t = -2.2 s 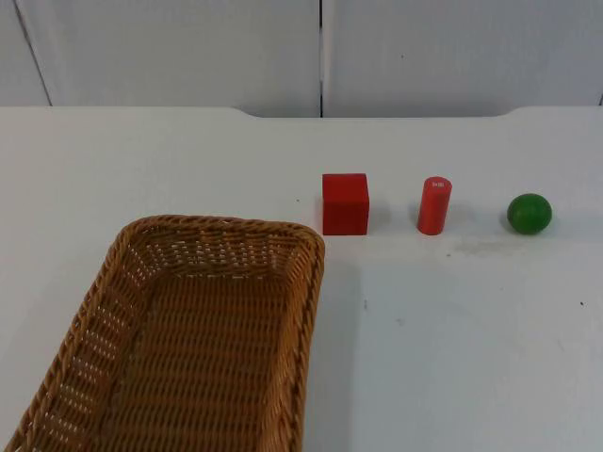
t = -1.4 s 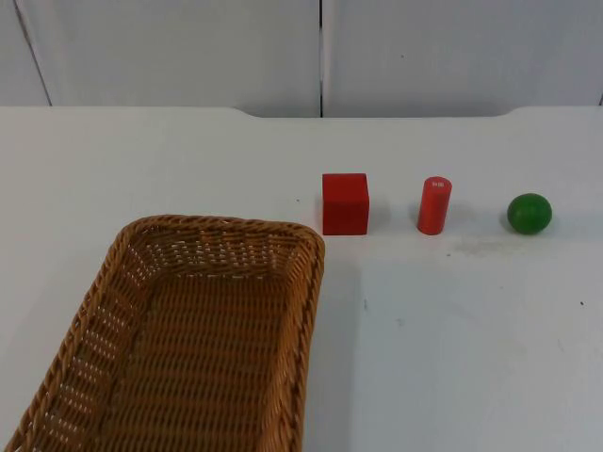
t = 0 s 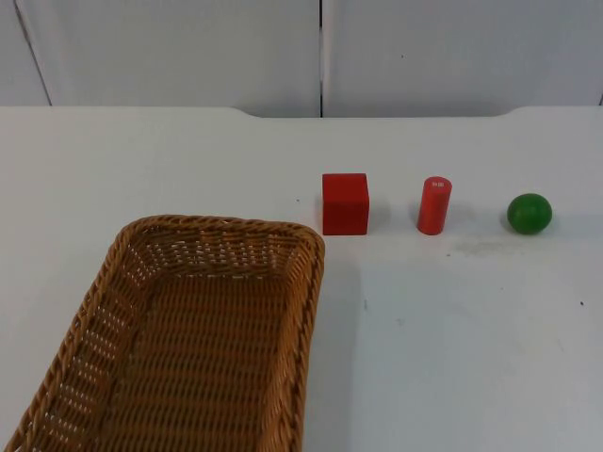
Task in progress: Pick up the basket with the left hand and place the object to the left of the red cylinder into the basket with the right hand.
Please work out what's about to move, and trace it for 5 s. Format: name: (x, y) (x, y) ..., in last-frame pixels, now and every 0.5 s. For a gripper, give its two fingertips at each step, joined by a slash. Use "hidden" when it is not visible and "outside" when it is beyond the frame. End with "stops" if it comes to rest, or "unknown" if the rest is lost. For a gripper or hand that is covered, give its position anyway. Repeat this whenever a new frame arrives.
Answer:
brown wicker basket: (181, 358) (181, 358) (181, 358) (181, 358) (181, 358) (181, 358) (181, 358) (181, 358) (177, 359) (171, 360) (151, 339)
robot's left gripper: outside outside outside outside outside/(63, 293) (23, 329)/(110, 320) (37, 360)/(122, 347) (54, 355)/(137, 346) (62, 360)/(132, 353) (102, 362)/(113, 360) (92, 317)/(104, 314)

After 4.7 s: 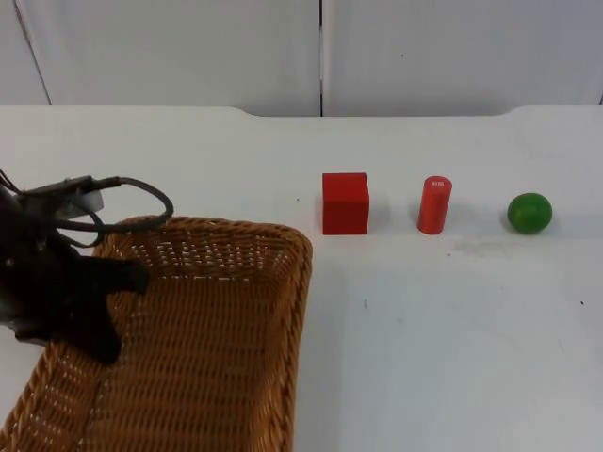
brown wicker basket: (169, 361) (139, 325) (126, 322) (149, 309) (154, 300) (157, 297) (158, 297) (158, 297) (162, 293) (166, 290) (170, 286)
robot's left gripper: (100, 356)/(112, 353) (71, 309)/(84, 307) (45, 308)/(59, 305) (71, 295)/(84, 291) (74, 284)/(88, 280) (79, 282)/(92, 277) (80, 282)/(93, 277) (80, 282)/(93, 277) (80, 282)/(94, 277) (84, 280)/(97, 275) (91, 279)/(104, 273)
robot's right gripper: outside outside outside outside outside outside outside (545, 40)/outside (438, 140)/(469, 95) (399, 187)/(418, 137) (352, 218)/(364, 166)

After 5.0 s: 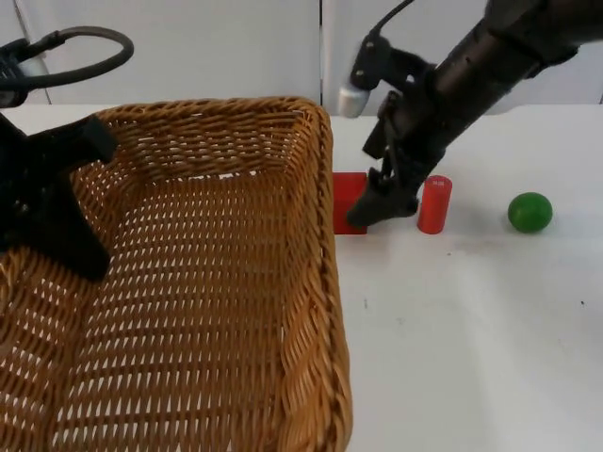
brown wicker basket: (170, 286) (171, 286) (171, 285) (171, 285) (171, 285) (171, 286) (170, 286) (169, 287) (167, 289) (163, 293) (159, 296)
red cube: (345, 204) (345, 204) (345, 204) (345, 200) (346, 197) (354, 169) (373, 105) (393, 41) (371, 12) (286, 36) (232, 86)
robot's right gripper: (352, 218)/(364, 166) (332, 234)/(344, 182) (331, 236)/(344, 184) (333, 227)/(345, 180) (337, 219)/(344, 189) (340, 194)/(348, 165) (376, 57)/(387, 24) outside (385, 13)/outside (282, 47)/(287, 9) (234, 120)/(240, 78)

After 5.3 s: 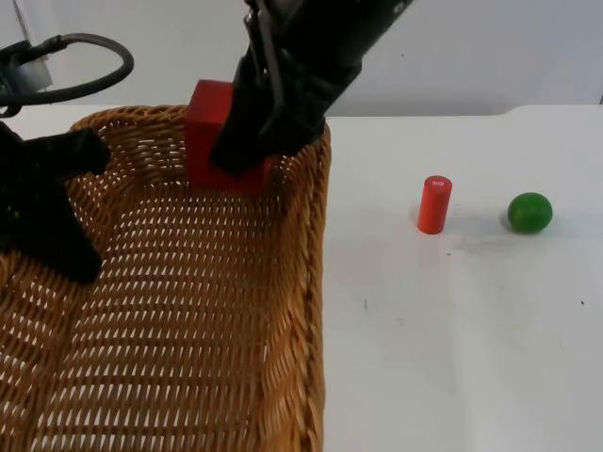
brown wicker basket: (156, 296) (156, 296) (155, 299) (154, 302) (154, 303) (154, 303) (153, 303) (150, 297) (158, 313) (160, 319) (153, 306)
red cube: (229, 138) (220, 171) (222, 187) (223, 203) (224, 209) (224, 209) (225, 210) (223, 205) (230, 236) (228, 252) (216, 241)
robot's left gripper: (83, 281)/(96, 276) (83, 281)/(96, 276) (81, 282)/(94, 278) (80, 282)/(93, 278) (80, 282)/(93, 278) (80, 282)/(93, 278) (80, 282)/(93, 278) (81, 276)/(93, 272) (93, 308)/(105, 305) (102, 291)/(113, 288) (98, 276)/(108, 274)
robot's right gripper: (223, 155)/(235, 114) (210, 189)/(227, 149) (202, 194)/(228, 145) (202, 94)/(241, 36) outside outside outside outside outside outside outside

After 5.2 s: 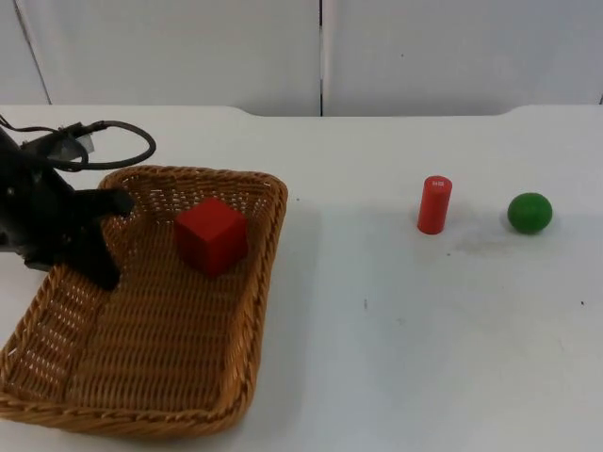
robot's left gripper: (102, 284)/(111, 281) (104, 283)/(116, 280) (83, 304)/(149, 276) (78, 272)/(146, 242) (50, 249)/(124, 221) (5, 198)/(88, 172) outside/(29, 144) outside outside outside outside
robot's right gripper: outside outside outside outside outside outside outside outside (600, 89)/outside outside outside

